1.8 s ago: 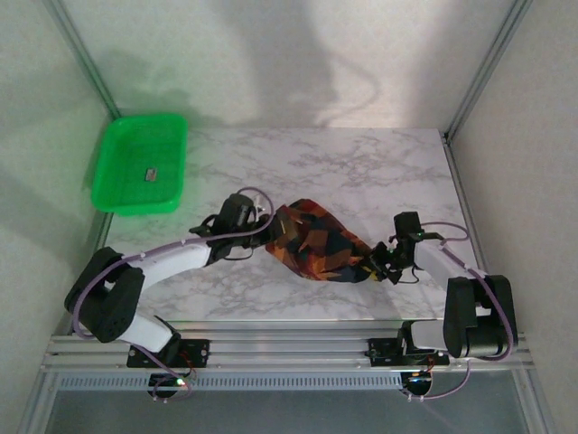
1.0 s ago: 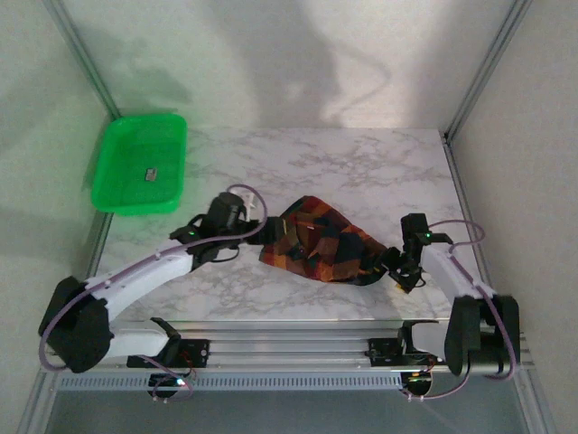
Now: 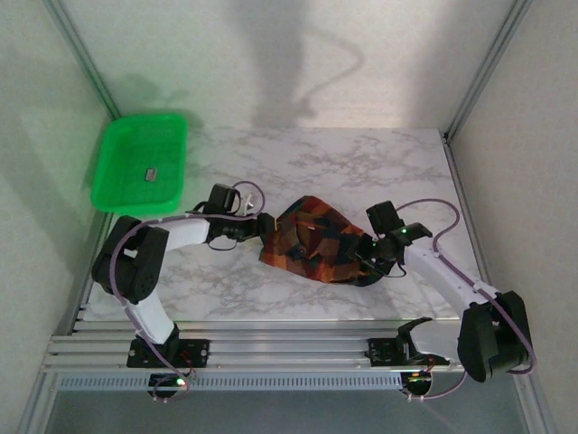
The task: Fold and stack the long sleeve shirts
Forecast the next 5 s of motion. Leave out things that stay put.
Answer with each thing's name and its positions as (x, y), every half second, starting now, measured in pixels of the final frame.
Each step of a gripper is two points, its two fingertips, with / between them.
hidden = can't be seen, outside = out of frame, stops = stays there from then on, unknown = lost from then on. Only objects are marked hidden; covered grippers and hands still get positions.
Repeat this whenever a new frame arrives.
plaid long sleeve shirt: (321, 244) (326, 248) (332, 251) (338, 259) (338, 259) (338, 259) (338, 256) (344, 256) (346, 258) (348, 262) (336, 252)
robot's left gripper: (261, 233)/(276, 228) (273, 218)/(276, 218) (294, 196)/(296, 197) (285, 205)/(302, 208) (278, 224)/(295, 222) (287, 232)/(299, 231) (298, 223)/(299, 223) (304, 199)/(305, 200) (301, 207)/(315, 211) (336, 199)/(348, 203) (317, 219)/(324, 220)
robot's right gripper: (353, 257)/(366, 265) (365, 254)/(366, 254) (376, 273)/(377, 274) (386, 278)/(403, 294) (374, 267)/(393, 276) (372, 269)/(386, 275) (379, 266)/(379, 266) (390, 267)/(390, 267) (397, 281)/(397, 281) (400, 283)/(400, 284) (394, 273)/(394, 273)

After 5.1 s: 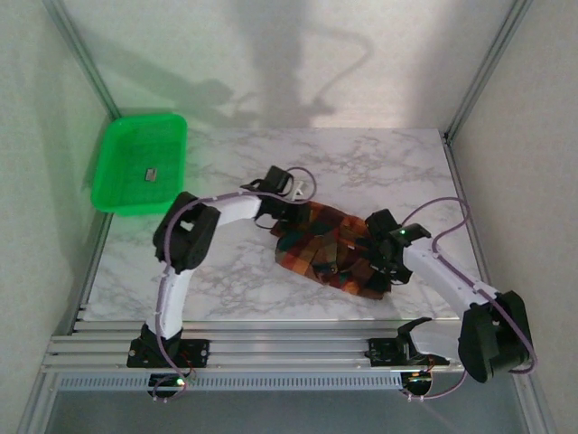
plaid long sleeve shirt: (332, 250) (315, 242) (312, 241) (312, 240) (312, 240) (308, 231) (303, 221) (300, 220) (300, 217) (299, 212) (299, 211)
robot's left gripper: (302, 217)/(309, 218) (277, 205)/(295, 203) (253, 230)/(269, 228) (258, 243)/(273, 240) (271, 246)/(273, 246) (274, 215)/(275, 215) (268, 201)/(268, 201) (259, 203)/(259, 203) (254, 204)/(254, 204) (254, 201)/(257, 200) (227, 171)/(253, 162)
robot's right gripper: (391, 271)/(391, 271) (373, 256)/(373, 256) (367, 250)/(367, 250) (366, 250)/(366, 250) (365, 250)/(365, 250) (364, 226)/(364, 226) (361, 219)/(361, 219) (354, 217)/(354, 217) (349, 213)/(349, 213) (348, 210)/(350, 210) (354, 185)/(375, 194)

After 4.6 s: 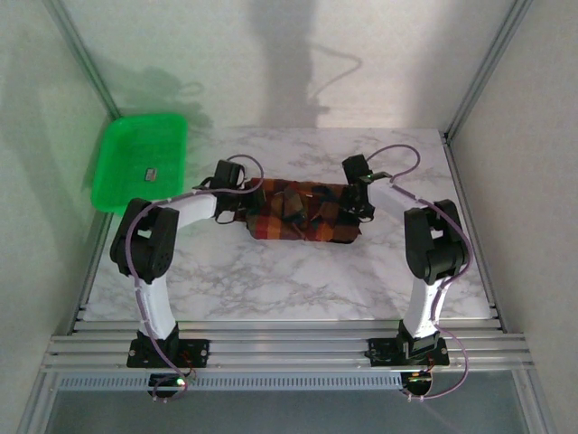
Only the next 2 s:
robot's left gripper: (248, 200)/(261, 197) (229, 169)/(254, 159) (176, 210)/(200, 195) (148, 224)/(180, 214) (158, 215)/(189, 209)
robot's right gripper: (348, 208)/(356, 211) (349, 186)/(370, 196) (381, 228)/(409, 243) (390, 224)/(421, 233) (381, 215)/(411, 219)

